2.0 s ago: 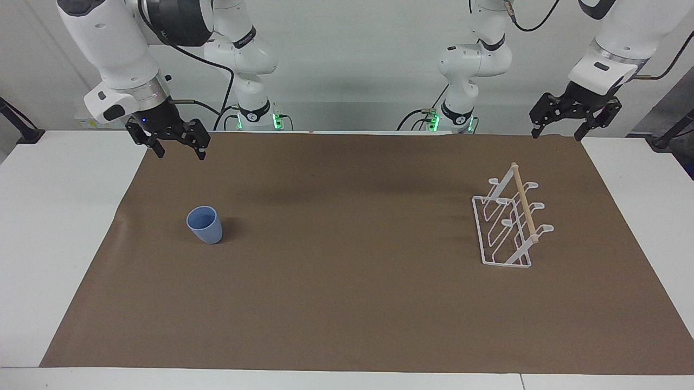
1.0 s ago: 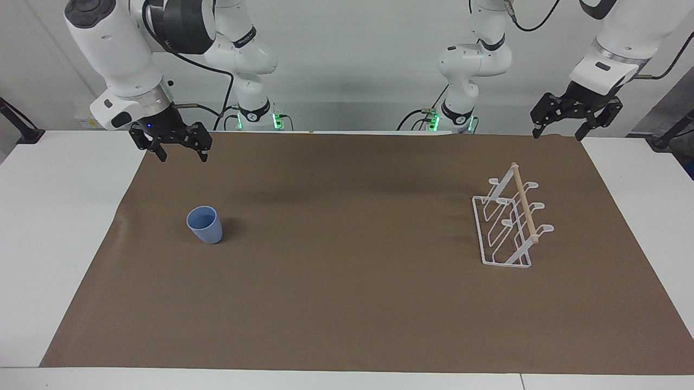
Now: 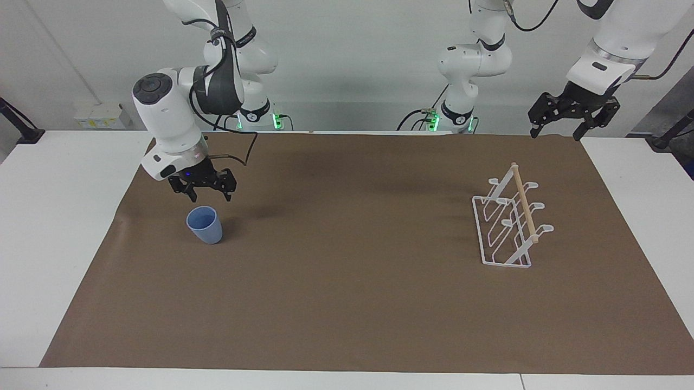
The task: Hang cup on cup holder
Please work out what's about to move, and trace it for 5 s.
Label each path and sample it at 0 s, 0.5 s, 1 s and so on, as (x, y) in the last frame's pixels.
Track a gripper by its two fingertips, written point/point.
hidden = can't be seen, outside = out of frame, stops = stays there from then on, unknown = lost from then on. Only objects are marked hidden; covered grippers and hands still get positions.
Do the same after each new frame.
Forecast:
blue cup: (205, 224) (205, 224) (205, 224) (205, 224) (205, 224) (205, 225) (200, 221) (191, 210) (180, 190) (176, 166) (175, 154)
robot's right gripper: (196, 200)/(228, 199) (201, 215)/(231, 214) (204, 218)/(233, 217) (208, 221)/(235, 220) (211, 222)/(233, 221) (217, 221)/(218, 221) (216, 220)/(217, 220) (199, 207)/(200, 207) (190, 184)/(191, 184) (188, 158)/(190, 158) (187, 142)/(189, 142)

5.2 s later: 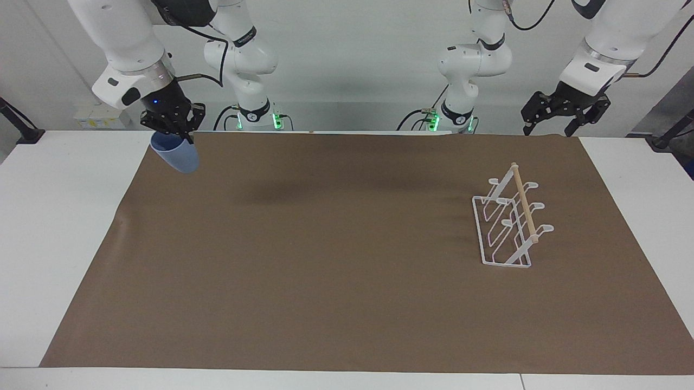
blue cup: (175, 152) (204, 151) (241, 149) (276, 142) (311, 133) (337, 124) (370, 116) (377, 115) stops
robot's left gripper: (529, 132)/(567, 133) (528, 132)/(567, 133) (528, 132)/(567, 133) (525, 131)/(563, 132) (505, 128)/(543, 131) (472, 117)/(508, 132) (443, 108)/(469, 134) (430, 106)/(450, 135) (416, 101)/(430, 130) (394, 106)/(405, 133) (387, 114)/(398, 141)
robot's right gripper: (189, 141)/(191, 141) (215, 139)/(216, 139) (253, 136)/(254, 135) (294, 134)/(295, 134) (314, 124)/(315, 124) (337, 117)/(338, 117) (372, 109)/(373, 109) (375, 108)/(376, 109) stops

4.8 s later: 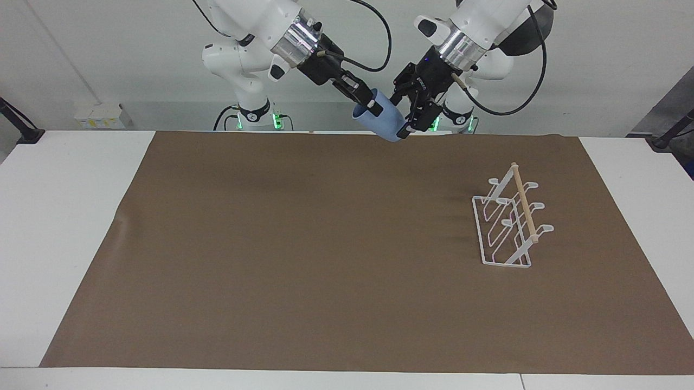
blue cup: (380, 115) (378, 115) (377, 115) (379, 115) (388, 120) (417, 137) (458, 156) (509, 175) (536, 202) (533, 212) (528, 212)
robot's left gripper: (390, 109)/(401, 136) (382, 115)/(392, 141) (379, 118)/(387, 139) (380, 117)/(388, 138) (387, 120)/(395, 141) (419, 136)/(431, 157) (462, 153)/(476, 171) (518, 167)/(533, 184) (543, 194)/(560, 213) (542, 203)/(554, 221) (541, 202)/(548, 221)
robot's right gripper: (379, 112)/(380, 112) (380, 112)/(381, 112) (379, 112)/(379, 113) (378, 111)/(382, 113) (377, 110)/(383, 113) (376, 111)/(382, 114) (361, 119)/(369, 118) (323, 140)/(334, 137) (288, 155)/(302, 153) (260, 154)/(274, 153) (248, 147)/(262, 146)

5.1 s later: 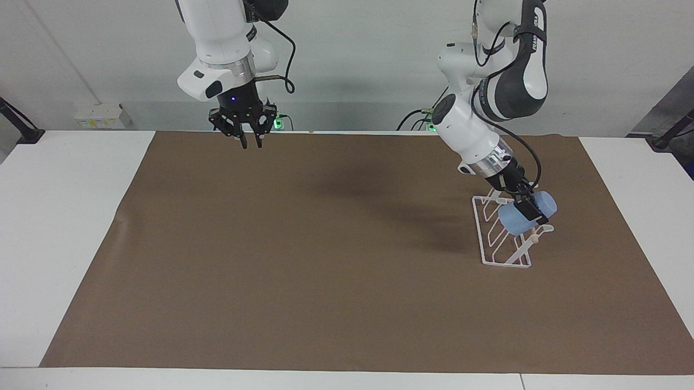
blue cup: (527, 212) (525, 212) (521, 215) (497, 232) stops
robot's left gripper: (538, 202)/(545, 221) (536, 203)/(543, 221) (535, 203)/(541, 222) (535, 197)/(542, 220) (527, 186)/(545, 208) (495, 175)/(528, 188) (505, 144)/(547, 152) (529, 129)/(572, 136) (530, 119)/(573, 126) (539, 126)/(582, 133) (539, 137)/(580, 145)
robot's right gripper: (246, 146)/(260, 145) (238, 140)/(252, 138) (208, 138)/(222, 136) (196, 138)/(212, 135) (187, 135)/(208, 132) (182, 133)/(211, 130) (177, 131)/(217, 128) stops

